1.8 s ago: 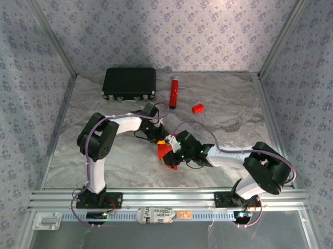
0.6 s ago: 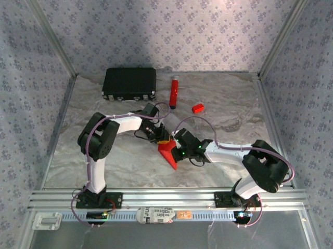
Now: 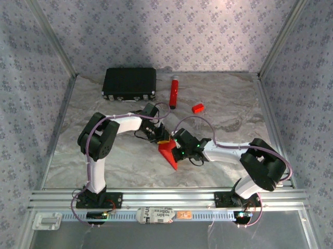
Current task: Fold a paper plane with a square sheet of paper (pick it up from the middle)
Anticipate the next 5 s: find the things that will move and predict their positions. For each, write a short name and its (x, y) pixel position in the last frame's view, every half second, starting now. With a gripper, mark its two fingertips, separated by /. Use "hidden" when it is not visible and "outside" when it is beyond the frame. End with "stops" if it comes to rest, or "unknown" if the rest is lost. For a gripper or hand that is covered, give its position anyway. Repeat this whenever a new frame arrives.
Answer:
robot's left gripper: (167, 142)/(169, 142) (167, 143)/(169, 142) (167, 143)/(169, 142) (167, 142)/(169, 142) (167, 142)/(169, 141) (165, 137)/(170, 136) (162, 138)/(162, 138) (168, 148)/(168, 148) (168, 151)/(168, 151) (167, 154)/(167, 154) (167, 154)/(167, 154)
robot's right gripper: (174, 153)/(174, 153) (174, 153)/(174, 153) (175, 153)/(175, 153) (175, 154)/(175, 154) (175, 154)/(175, 154) (174, 153)/(175, 153) (174, 153)/(174, 153) (174, 153)/(174, 153) (174, 153)/(174, 153) (174, 153)/(174, 153) (173, 149)/(178, 147)

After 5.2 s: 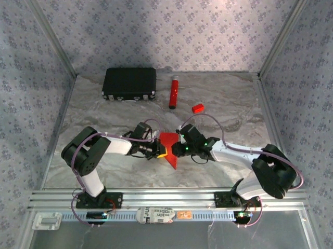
robot's right gripper: (173, 150)/(175, 150) (168, 160)/(168, 160) (165, 161)/(165, 161) (165, 162)/(166, 162) (168, 164)/(169, 164) (172, 167)/(173, 167) (177, 169)/(177, 169) (171, 162)/(171, 162) stops

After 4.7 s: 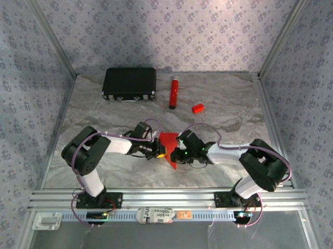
robot's left gripper: (166, 154)/(166, 154) (166, 152)/(166, 152) (167, 155)/(167, 155) (162, 151)/(162, 151) (157, 147)/(157, 147) (164, 148)/(164, 148) (164, 151)/(164, 151) (164, 151)/(164, 151) (164, 151)/(164, 151) (164, 151)/(164, 151) (160, 152)/(162, 151)
robot's right gripper: (171, 159)/(171, 159) (170, 161)/(170, 161) (170, 161)/(170, 161) (171, 160)/(171, 160) (172, 160)/(172, 160) (173, 160)/(173, 160) (173, 159)/(173, 159) (167, 158)/(167, 158) (174, 164)/(175, 165) (182, 166)/(184, 167) (178, 154)/(184, 154)

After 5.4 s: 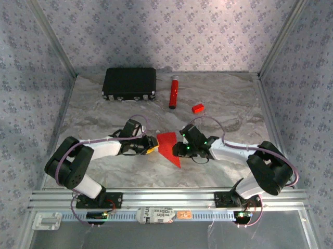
robot's left gripper: (154, 149)/(158, 146) (154, 151)/(159, 147) (157, 146)/(163, 140) (162, 143)/(166, 139) (164, 140)/(164, 140) (162, 138)/(162, 138) (164, 140)/(165, 139) stops
robot's right gripper: (174, 152)/(179, 152) (174, 151)/(174, 151) (177, 150)/(177, 150) (178, 149)/(178, 149) (179, 147)/(184, 148) (176, 153)/(182, 151) (174, 156)/(179, 152) (171, 156)/(177, 151) stops

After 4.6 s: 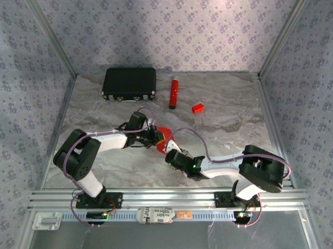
robot's left gripper: (165, 140)/(165, 139) (165, 140)/(165, 140) (165, 140)/(165, 140) (165, 140)/(165, 140) (164, 140)/(166, 139) (158, 140)/(165, 134) (158, 139)/(162, 135) (160, 138)/(160, 138) (160, 141)/(160, 141) (161, 143)/(161, 143) (159, 148)/(159, 148)
robot's right gripper: (172, 155)/(175, 152) (172, 154)/(176, 151) (172, 153)/(175, 150) (173, 153)/(176, 151) (174, 153)/(174, 152) (172, 154)/(172, 154) (170, 152)/(170, 152) (167, 151)/(167, 151) stops

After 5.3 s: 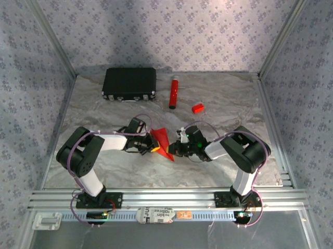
robot's left gripper: (159, 148)/(159, 148) (159, 143)/(159, 143) (163, 142)/(163, 142) stops
robot's right gripper: (167, 151)/(167, 151) (166, 151)/(166, 151) (166, 151)/(166, 151) (166, 151)/(166, 151) (166, 151)/(166, 151) (166, 150)/(167, 151) (169, 152)/(170, 152) (168, 152)/(170, 153) (168, 154)/(170, 154) (170, 156)/(170, 156) (171, 158)/(173, 158)

